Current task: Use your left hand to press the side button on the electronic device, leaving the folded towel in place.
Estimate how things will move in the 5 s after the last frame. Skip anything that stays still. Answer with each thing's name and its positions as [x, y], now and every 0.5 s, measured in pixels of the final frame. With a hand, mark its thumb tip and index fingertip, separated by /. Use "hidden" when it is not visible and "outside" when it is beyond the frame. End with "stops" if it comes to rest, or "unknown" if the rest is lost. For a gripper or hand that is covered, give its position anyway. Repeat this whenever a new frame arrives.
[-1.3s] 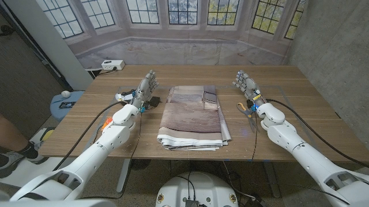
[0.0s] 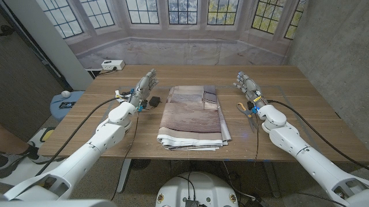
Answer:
left hand: [157, 81]/[153, 70] [154, 82]/[152, 70] [151, 83]/[150, 71] [148, 84]/[149, 71] [148, 81]/[147, 72] [149, 79]/[145, 74] [148, 84]/[144, 78] [145, 91]/[142, 83] [144, 98]/[140, 91] [139, 104]/[135, 96] [133, 108]/[128, 99]
right hand: [234, 84]/[240, 72] [234, 83]/[240, 71] [234, 82]/[239, 71] [234, 82]/[239, 70] [233, 82]/[238, 70] [232, 81]/[236, 70] [230, 81]/[235, 69] [229, 80]/[233, 69] [227, 80]/[230, 68] [225, 79]/[227, 68] [222, 79]/[225, 68]

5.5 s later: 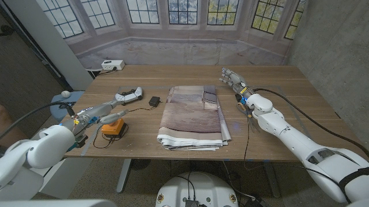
left hand: [127, 112]/[123, 102] [125, 116]/[121, 106] [122, 120]/[118, 110] [119, 122]/[115, 113] [116, 123]/[111, 115] [116, 124]/[110, 116] [117, 124]/[111, 117] [117, 125]/[112, 117] [118, 125]/[113, 118] stops
right hand: [220, 79]/[223, 68] [219, 80]/[222, 69] [218, 80]/[221, 69] [217, 82]/[220, 71] [216, 83]/[219, 72] [215, 84]/[219, 74] [216, 85]/[220, 75] [216, 86]/[221, 76] stops

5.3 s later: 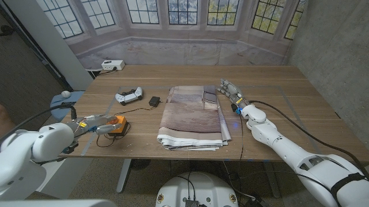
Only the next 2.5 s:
left hand: [119, 125]/[116, 118] [121, 124]/[116, 117] [124, 123]/[119, 116] [126, 122]/[121, 115] [128, 120]/[124, 114] [129, 117]/[125, 111]

